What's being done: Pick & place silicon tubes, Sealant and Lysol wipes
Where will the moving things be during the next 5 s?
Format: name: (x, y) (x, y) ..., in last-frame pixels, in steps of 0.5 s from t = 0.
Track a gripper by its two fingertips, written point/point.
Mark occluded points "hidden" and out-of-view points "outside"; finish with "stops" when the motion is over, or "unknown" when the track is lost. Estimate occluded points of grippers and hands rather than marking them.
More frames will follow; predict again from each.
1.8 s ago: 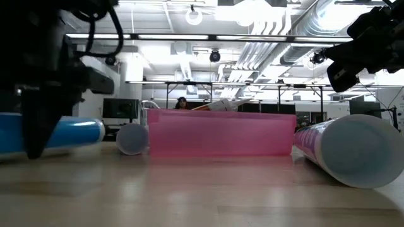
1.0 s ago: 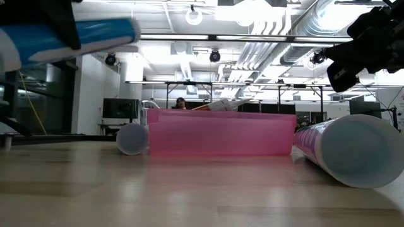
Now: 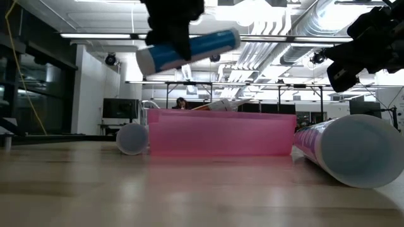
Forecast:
blue and white sealant tube: (188, 52) (199, 85) (205, 89) (205, 101) (206, 120) (208, 135) (210, 137) stops
robot's left gripper: (181, 66)/(188, 60) (189, 99)/(192, 96) (193, 102)/(194, 101) (194, 117)/(196, 116) (191, 128)/(194, 129) (193, 126)/(197, 128) (193, 118)/(198, 119) (178, 89)/(194, 85) (147, 67)/(164, 65) (117, 96)/(138, 93) (111, 123)/(135, 116)

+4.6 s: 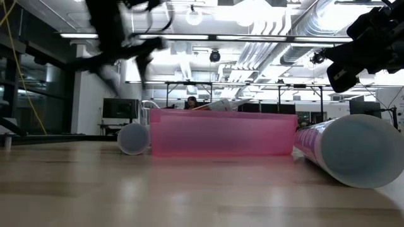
blue patterned silicone tube: (134, 139) (134, 139) (134, 139) (134, 139) (134, 139) (129, 139) (115, 138) (102, 138) (94, 137) (92, 137) (90, 137)
robot's left gripper: (124, 102)/(145, 96) (115, 122)/(140, 114) (113, 121)/(145, 110) (107, 132)/(139, 120) (113, 148)/(146, 136) (109, 149)/(142, 139) (98, 150)/(132, 144) (82, 152)/(116, 151) (74, 154)/(107, 155) (71, 154)/(103, 156) (76, 154)/(94, 156)

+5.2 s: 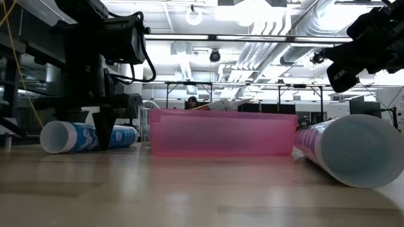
blue patterned silicone tube: (89, 137) (76, 132) (85, 105) (97, 67) (100, 47) (103, 27) (112, 15) (143, 5) (171, 3) (184, 8) (198, 32)
robot's left gripper: (75, 154)/(94, 156) (64, 145)/(83, 148) (83, 115)/(100, 114) (100, 72)/(113, 67) (104, 32)/(115, 22) (103, 26)/(113, 14) (115, 29)/(125, 16) (161, 11)/outside outside (202, 7)/outside (198, 44)/(202, 28)

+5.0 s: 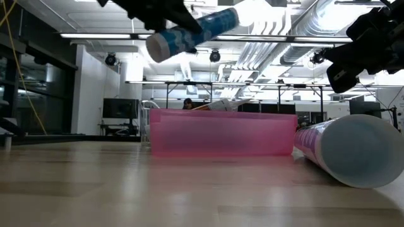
blue patterned silicone tube: (198, 32) (215, 47) (208, 90) (207, 113) (210, 119) (212, 124) (215, 130) (217, 136) (220, 139) stops
robot's left gripper: (198, 44)/(202, 28) (211, 62)/(216, 51) (201, 101)/(204, 96) (199, 123)/(202, 122) (197, 132)/(201, 132) (196, 132)/(200, 132) (197, 131)/(204, 131) (212, 99)/(230, 88) (223, 68)/(232, 59) (250, 20)/(251, 20) (289, 15)/(289, 15)

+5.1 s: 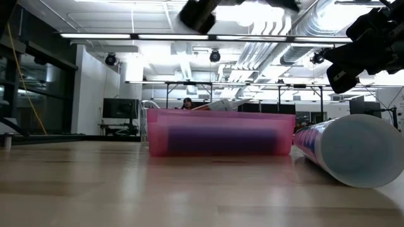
blue patterned silicone tube: (348, 149) (348, 149) (348, 149) (348, 149) (348, 149) (348, 149) (351, 150) (333, 149) (328, 147) (324, 145) (319, 144)
robot's left gripper: (297, 12)/(297, 12) (333, 25)/(333, 25) (352, 68)/(352, 67) (336, 85)/(378, 55) (303, 104)/(353, 74) (298, 108)/(346, 82) (309, 141)/(362, 119) (321, 170)/(382, 150) (295, 172)/(347, 169) (292, 186)/(332, 190) (293, 190)/(334, 193)

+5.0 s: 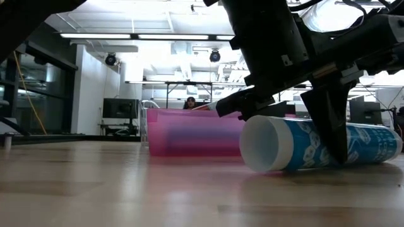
blue patterned silicone tube: (319, 144) (324, 110) (327, 90) hidden hidden hidden (178, 6) (192, 32) (201, 71) (205, 88) (206, 95)
robot's left gripper: (293, 190)/(334, 193) (301, 160)/(340, 159) (302, 86)/(332, 77) (251, 34)/(268, 27) outside outside (174, 9)/outside (185, 46)/(192, 38) (191, 82)/(198, 75) (190, 103)/(195, 98) (192, 108)/(197, 103)

